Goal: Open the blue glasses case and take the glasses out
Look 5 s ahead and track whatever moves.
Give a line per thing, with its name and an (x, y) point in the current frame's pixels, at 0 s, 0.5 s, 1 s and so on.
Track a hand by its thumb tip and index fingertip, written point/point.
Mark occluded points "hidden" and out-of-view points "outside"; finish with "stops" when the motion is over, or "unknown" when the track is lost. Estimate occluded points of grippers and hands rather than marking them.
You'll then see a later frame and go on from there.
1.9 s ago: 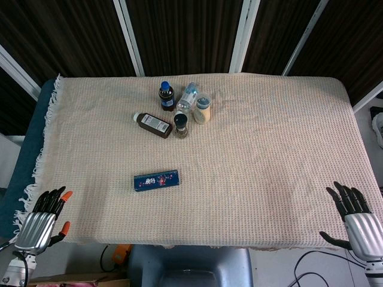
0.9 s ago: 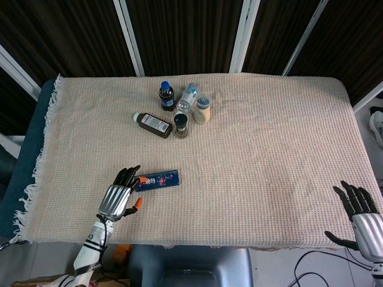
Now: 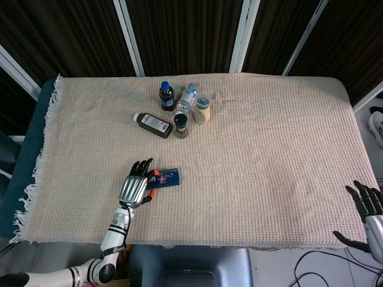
blue glasses case: (156, 179) (157, 181) (159, 181) (157, 179) (153, 174) (153, 174) (153, 174) (149, 178) (144, 197) (147, 203) (148, 205)
wire-rimmed glasses: hidden hidden hidden hidden (155, 184) (155, 184) (155, 184) (154, 186) (154, 198) (156, 202) (157, 203)
left robot hand: (154, 189)/(158, 173) (155, 189)/(159, 175) (157, 188)/(159, 180) (153, 180)/(155, 170) (146, 166)/(147, 145) (140, 177)/(145, 166) (131, 189)/(138, 182) (128, 196)/(135, 194) (136, 219)/(145, 218) (146, 218)/(157, 211) (153, 197)/(165, 192)
right robot hand: (334, 232)/(346, 186) (335, 232)/(347, 187) (335, 233)/(348, 187) (336, 232)/(349, 187) (337, 232)/(351, 186) (330, 232)/(341, 186) (327, 231)/(336, 185) (328, 230)/(338, 185) (329, 231)/(339, 185) (331, 232)/(343, 186) (332, 233)/(344, 187)

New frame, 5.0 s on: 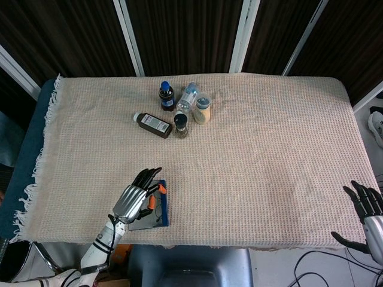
blue glasses case: (148, 205) (148, 205) (148, 205) (144, 211) (138, 215) (136, 219) stops
wire-rimmed glasses: (157, 203) (157, 203) (157, 203) (151, 202) (143, 202) (135, 207) (136, 210) stops
left robot hand: (153, 197)/(165, 192) (169, 179)/(179, 176) (169, 182)/(174, 184) (152, 184)/(157, 184) (131, 188)/(136, 186) (117, 198)/(121, 196) (127, 204)/(134, 190) (136, 206)/(142, 192) (136, 206)/(141, 197) stops
right robot hand: (332, 233)/(344, 187) (335, 231)/(348, 185) (338, 233)/(353, 187) (339, 232)/(355, 186) (338, 232)/(353, 185) (336, 231)/(351, 185) (334, 231)/(348, 185) (331, 231)/(344, 185) (332, 231)/(345, 185) stops

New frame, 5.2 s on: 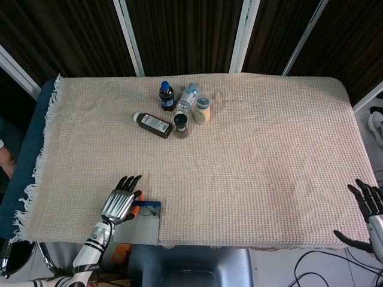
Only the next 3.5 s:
blue glasses case: (137, 222) (137, 208) (137, 186) (134, 172) (132, 167) (125, 155) (118, 148) (118, 148)
wire-rimmed glasses: (137, 210) (137, 197) (135, 176) (132, 169) (135, 186) stops
left robot hand: (138, 206)/(142, 200) (138, 193)/(142, 186) (136, 172)/(139, 165) (131, 159)/(133, 152) (128, 153)/(129, 147) (120, 143)/(120, 134) (116, 149)/(110, 126) (103, 190)/(106, 162)
right robot hand: (334, 231)/(348, 185) (335, 231)/(348, 185) (336, 231)/(350, 185) (336, 231)/(352, 185) (338, 231)/(353, 185) (340, 230)/(357, 184) (338, 230)/(354, 184) (331, 230)/(342, 184)

